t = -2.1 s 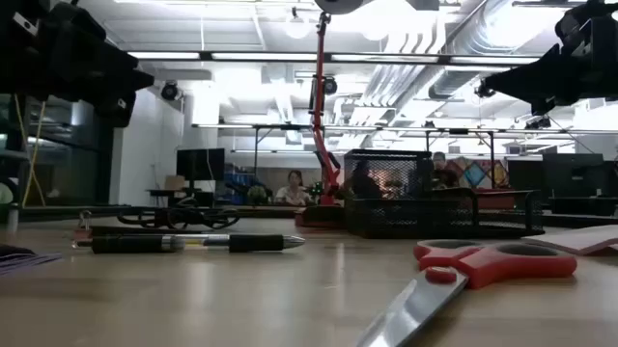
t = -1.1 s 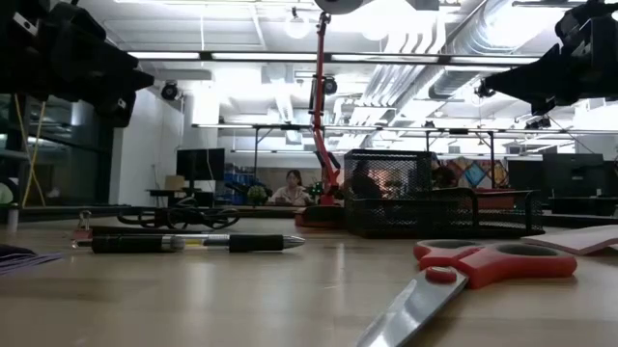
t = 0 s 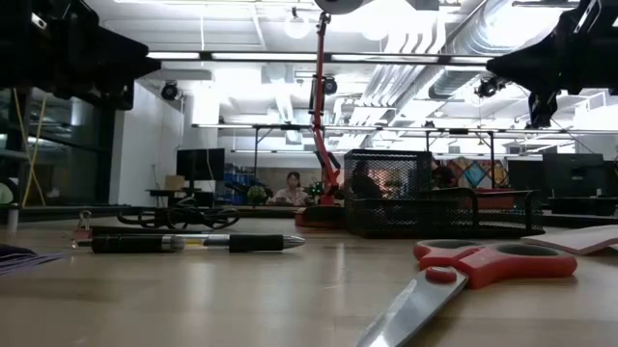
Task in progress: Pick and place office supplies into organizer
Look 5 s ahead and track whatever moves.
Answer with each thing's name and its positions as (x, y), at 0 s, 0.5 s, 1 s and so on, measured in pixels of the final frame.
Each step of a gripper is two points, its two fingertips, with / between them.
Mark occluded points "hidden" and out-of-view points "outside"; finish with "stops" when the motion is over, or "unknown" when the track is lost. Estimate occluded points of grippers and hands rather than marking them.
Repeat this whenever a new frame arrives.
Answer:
pink sticky note pad: (591, 239) (591, 239) (591, 239) (591, 239) (591, 239) (591, 239) (591, 239) (591, 240) (582, 235) (549, 205) (518, 158)
robot's left gripper: (159, 55)/(148, 42) (157, 25)/(146, 10) (159, 29)/(150, 15) (157, 21)/(146, 6) (157, 20)/(147, 6) (159, 28)/(149, 15) (159, 29)/(149, 16) stops
robot's right gripper: (485, 68)/(485, 68) (491, 21)/(489, 25) (414, 4)/(412, 25) (449, 56)/(449, 67) (599, 178)/(581, 163) outside outside outside outside (572, 183)/(572, 183) (527, 131)/(527, 131)

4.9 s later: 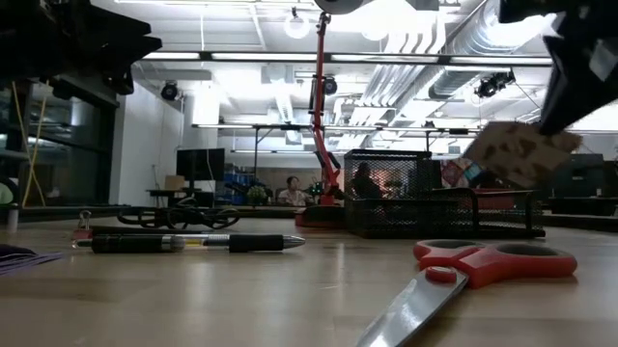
pink sticky note pad: (521, 154) (504, 173) (486, 192) (486, 205) (486, 219) (486, 225) stops
robot's left gripper: (160, 33)/(150, 20) (160, 33)/(150, 20) (159, 32)/(150, 19) (159, 32)/(150, 19) (160, 33)/(150, 20) (160, 33)/(150, 20) (154, 51)/(140, 39) (137, 27)/(115, 4) outside (43, 10)/outside outside
robot's right gripper: (538, 130)/(538, 130) (501, 147)/(501, 147) (507, 183)/(507, 183) (499, 196)/(497, 192) (500, 202)/(488, 179) (456, 145)/(454, 125) (379, 95)/(389, 84) (380, 91)/(390, 80) (372, 97)/(383, 87) (404, 114)/(411, 101) (412, 103)/(419, 94)

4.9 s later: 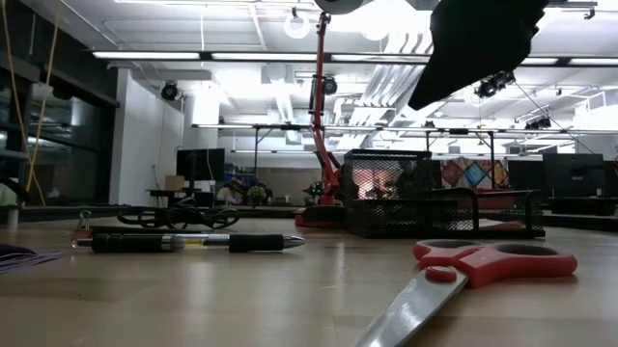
purple sticky note pad: (10, 260) (10, 260) (10, 260) (17, 259) (25, 257) (38, 241) (55, 183) (127, 139) (277, 109) (424, 69) (487, 40)
robot's left gripper: outside outside outside outside outside outside outside (107, 57)/(107, 57) (285, 58)/(285, 58) (436, 12)/(436, 12) outside
robot's right gripper: (412, 104)/(419, 94) (405, 99)/(414, 90) (407, 128)/(415, 116) (411, 142)/(418, 129) (415, 146)/(422, 133) (432, 135)/(438, 124) (437, 132)/(443, 121) (492, 70)/(492, 69) outside stops

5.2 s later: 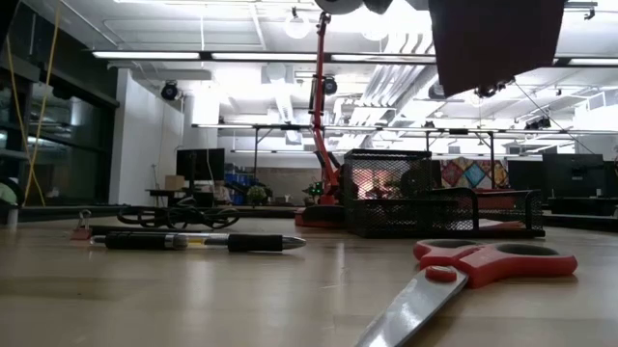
purple sticky note pad: (497, 35) (495, 24) (501, 15) (509, 11) (513, 28) (531, 64) (533, 98) (492, 131) (501, 142) (519, 144) (498, 158)
robot's left gripper: outside outside outside outside outside (393, 42)/(388, 18) outside outside outside outside outside
robot's right gripper: outside outside outside outside outside (574, 65)/(574, 65) (569, 87)/(569, 87) (497, 128)/(497, 128) (507, 147)/(507, 147) (571, 115)/(571, 115) (517, 141)/(517, 141)

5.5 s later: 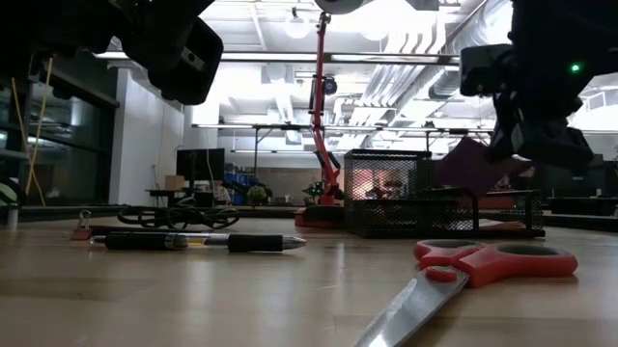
purple sticky note pad: (476, 172) (475, 180) (483, 197) (485, 205) (487, 214) (488, 219) stops
robot's left gripper: outside outside outside outside (229, 4)/outside (246, 43)/(214, 2) (247, 41)/outside (246, 44)/(214, 4) (246, 43)/(214, 3) (246, 40)/outside (246, 39)/outside
robot's right gripper: (487, 159)/(487, 159) (489, 169)/(489, 168) (488, 177)/(483, 162) (497, 193)/(486, 175) (489, 179)/(485, 164) (557, 176)/(553, 167) outside/(616, 182) outside outside outside outside

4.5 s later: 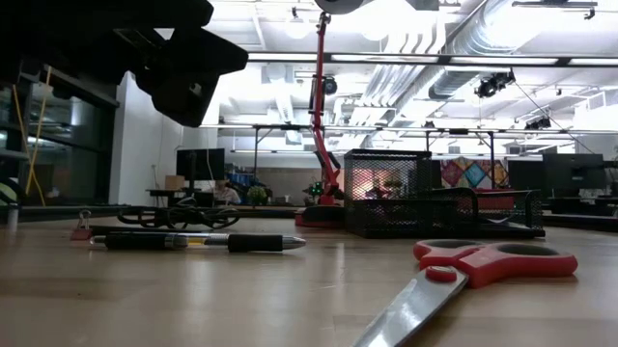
robot's left gripper: (246, 40)/outside (246, 39)/outside (246, 39)/outside (241, 60)/(209, 22) stops
robot's right gripper: outside outside outside/(585, 25) outside/(616, 131) outside outside outside outside outside outside outside

